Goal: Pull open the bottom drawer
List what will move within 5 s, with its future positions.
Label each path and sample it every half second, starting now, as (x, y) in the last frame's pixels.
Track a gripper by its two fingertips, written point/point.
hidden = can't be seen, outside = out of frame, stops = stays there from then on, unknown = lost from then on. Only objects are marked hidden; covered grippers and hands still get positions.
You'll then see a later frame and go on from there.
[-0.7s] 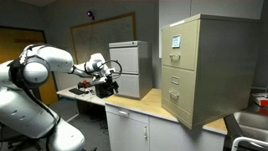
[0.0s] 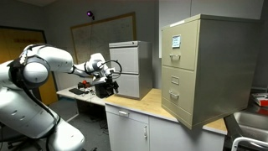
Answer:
gripper: (118, 93)/(110, 93) (118, 93)/(110, 93) (118, 93)/(110, 93) (116, 92)/(110, 92) (121, 86)/(116, 83) (134, 84)/(131, 78) (148, 88)/(146, 80) (152, 92)/(152, 83) (152, 94)/(152, 85) (160, 94)/(160, 84) (165, 93)/(166, 84)

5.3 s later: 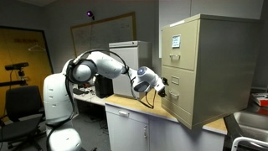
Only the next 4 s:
beige filing cabinet drawer: (178, 89) (178, 89) (178, 89) (177, 90) (175, 91) (173, 92) (169, 94) (166, 95) (162, 97)
gripper: (167, 95)/(168, 86) (172, 103)/(174, 93) (176, 102)/(177, 97) (176, 98)/(176, 96) (175, 98)/(175, 97) (169, 100)/(169, 99) (161, 102)/(161, 101) (151, 105)/(151, 103) (144, 108)/(144, 104)

